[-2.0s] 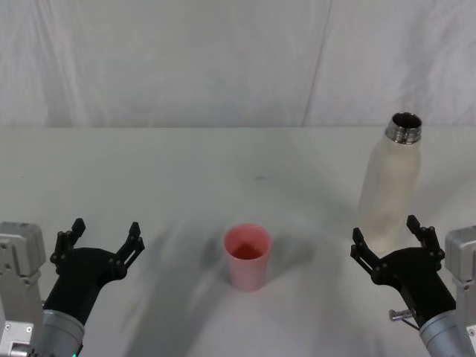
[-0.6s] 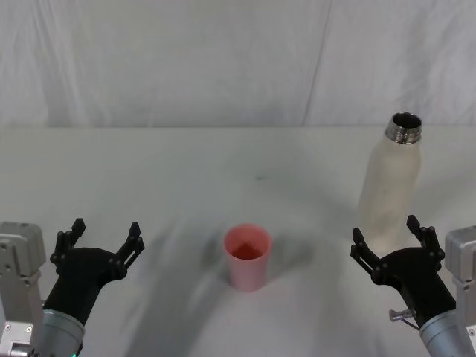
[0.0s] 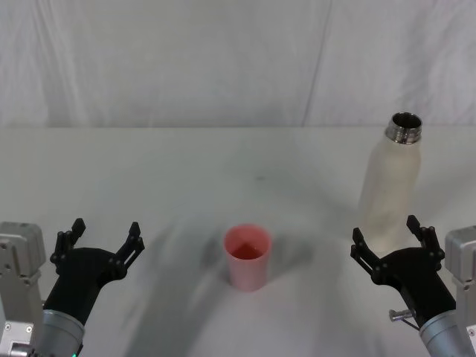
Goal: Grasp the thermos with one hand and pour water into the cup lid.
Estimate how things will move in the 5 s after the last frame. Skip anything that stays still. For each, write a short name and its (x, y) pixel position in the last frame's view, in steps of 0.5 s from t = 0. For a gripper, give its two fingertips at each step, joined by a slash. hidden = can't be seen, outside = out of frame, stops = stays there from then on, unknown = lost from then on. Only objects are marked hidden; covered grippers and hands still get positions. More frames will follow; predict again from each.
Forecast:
robot's right gripper: (356, 227)/(408, 217) (356, 227)/(408, 217) (356, 227)/(408, 217) (356, 227)/(408, 217) (354, 227)/(404, 217) (363, 224)/(412, 218) (364, 213)/(412, 204) (363, 202)/(410, 194) (364, 199)/(409, 193) stops

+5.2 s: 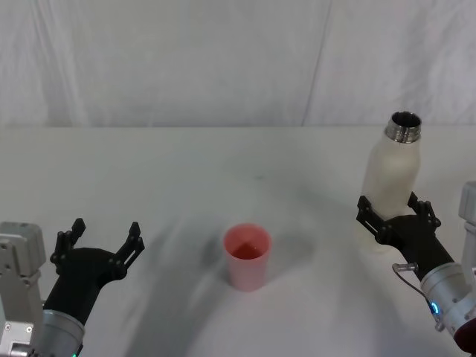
cream thermos bottle: (389, 184) (388, 184) (388, 184) (387, 183) (384, 180) (380, 174) (367, 186) (360, 193) (354, 198) (348, 203) (349, 200)
robot's right gripper: (362, 195)/(405, 192) (359, 193)/(403, 190) (360, 193)/(402, 190) (360, 193)/(402, 190) (358, 191)/(401, 186) (358, 189)/(404, 173) (352, 198)/(395, 171) (336, 219)/(371, 186) (342, 220)/(374, 187) (342, 217)/(372, 183) (345, 212)/(372, 177)

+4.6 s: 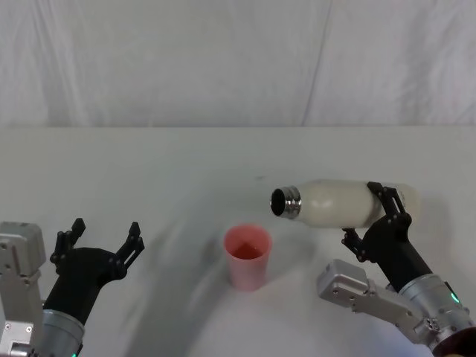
cream thermos bottle: (347, 204) (350, 199) (348, 195) (344, 193) (341, 196) (341, 195) (341, 194) (341, 192) stops
robot's right gripper: (342, 217)/(370, 182) (346, 211)/(372, 176) (345, 208)/(369, 172) (340, 205)/(363, 169) (338, 208)/(358, 172) (338, 208)/(357, 171) (339, 205)/(358, 169) stops

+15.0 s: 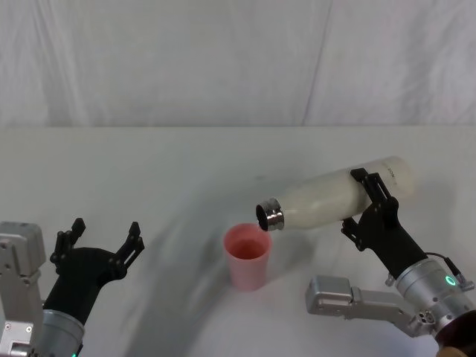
cream thermos bottle: (338, 194) (337, 193) (337, 189) (354, 180) (372, 170) (386, 164) (385, 172) (385, 178) (388, 181) stops
robot's right gripper: (337, 206)/(354, 170) (335, 204)/(354, 168) (331, 201)/(358, 163) (337, 190)/(376, 156) (354, 183)/(400, 161) (358, 181)/(403, 168) (356, 188)/(398, 179) (355, 193)/(396, 185) (361, 194)/(401, 187) stops

